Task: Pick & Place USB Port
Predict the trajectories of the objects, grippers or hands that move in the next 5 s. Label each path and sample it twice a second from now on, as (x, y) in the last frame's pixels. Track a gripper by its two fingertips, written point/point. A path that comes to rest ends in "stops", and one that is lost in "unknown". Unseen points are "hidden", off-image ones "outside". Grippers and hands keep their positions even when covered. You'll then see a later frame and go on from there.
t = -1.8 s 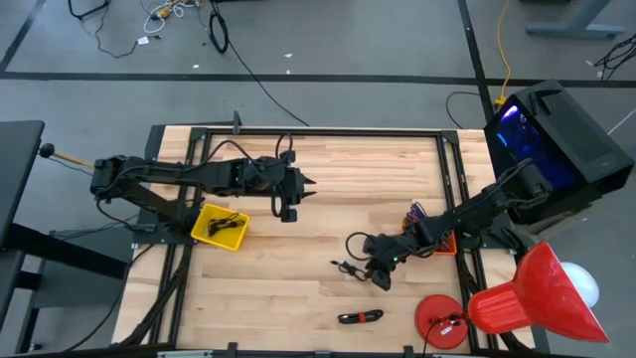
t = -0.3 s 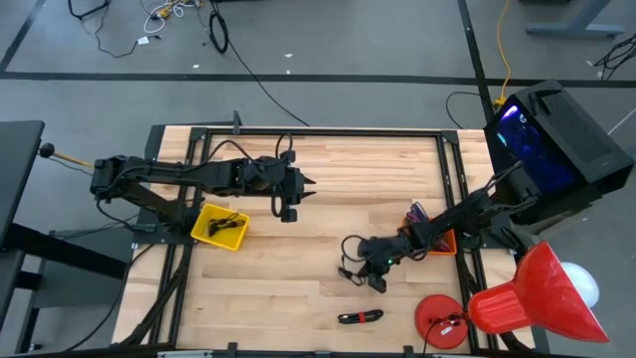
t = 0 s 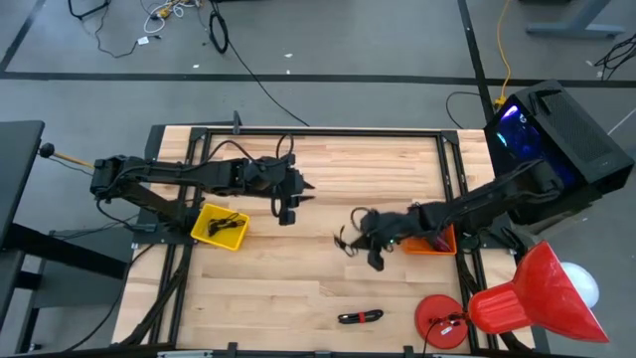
thin black USB cable: (345, 244) (345, 201) (334, 196) (328, 194) (324, 184) (284, 186) hidden hidden hidden hidden hidden
robot's left gripper: (315, 190)/(315, 198) (325, 194)/(324, 202) (331, 189)/(330, 198) (332, 191)/(331, 196) (328, 181)/(329, 185) (292, 179)/(293, 182) (232, 205)/(233, 209) (219, 222)/(221, 225) (213, 212)/(218, 221) (224, 213)/(230, 225) (267, 226)/(269, 240)
robot's right gripper: (352, 249)/(352, 249) (348, 202)/(348, 202) (337, 193)/(337, 193) (330, 191)/(330, 191) (331, 190)/(332, 187) (344, 180)/(346, 173) (350, 175)/(352, 169) (349, 177)/(352, 170) (348, 177)/(350, 170) (347, 181)/(349, 174) (359, 261)/(358, 255)

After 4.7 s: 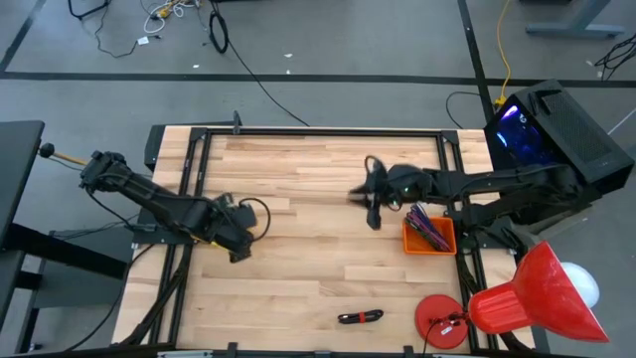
black cable with red strap: (361, 316) (361, 316) (361, 316) (361, 316) (361, 316) (360, 317) (353, 309) (345, 280) (336, 247) (329, 219) (329, 218)
robot's left gripper: (243, 221)/(248, 234) (268, 223)/(271, 236) (269, 222)/(272, 236) (270, 223)/(273, 237) (273, 224)/(276, 238) (273, 224)/(276, 238) (273, 224)/(276, 238) (290, 223)/(292, 238) (312, 212)/(313, 229) (329, 210)/(329, 226) (328, 208)/(329, 214)
robot's right gripper: (347, 199)/(349, 193) (362, 285)/(361, 279) (366, 314)/(366, 308) (373, 321)/(372, 315) (373, 317)/(372, 311) (376, 317)/(376, 310) (371, 313)/(371, 313) (337, 261)/(337, 261) (336, 222)/(336, 222) stops

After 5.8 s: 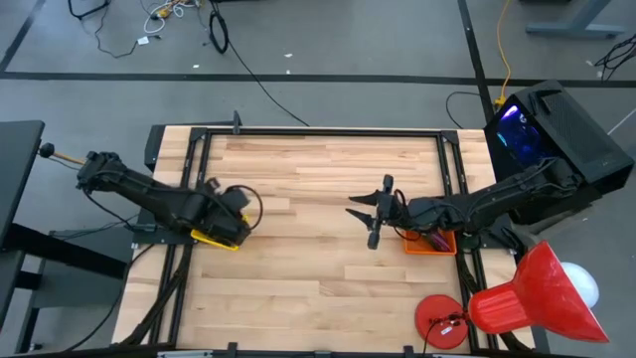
robot's left gripper: (238, 204)/(241, 207) (219, 217)/(222, 220) (215, 220)/(218, 223) (219, 219)/(222, 223) (224, 212)/(231, 225) (241, 186)/(248, 201) (220, 162)/(227, 178) (226, 176)/(230, 192) (229, 182)/(230, 200) (238, 177)/(237, 193) (251, 188)/(251, 201)
robot's right gripper: (346, 208)/(349, 198) (346, 206)/(349, 196) (346, 207)/(349, 197) (346, 207)/(349, 197) (346, 207)/(349, 198) (366, 198)/(369, 188) (404, 190)/(406, 180) (413, 198)/(413, 189) (409, 216)/(407, 207) (405, 215)/(402, 206) (397, 210)/(397, 204)

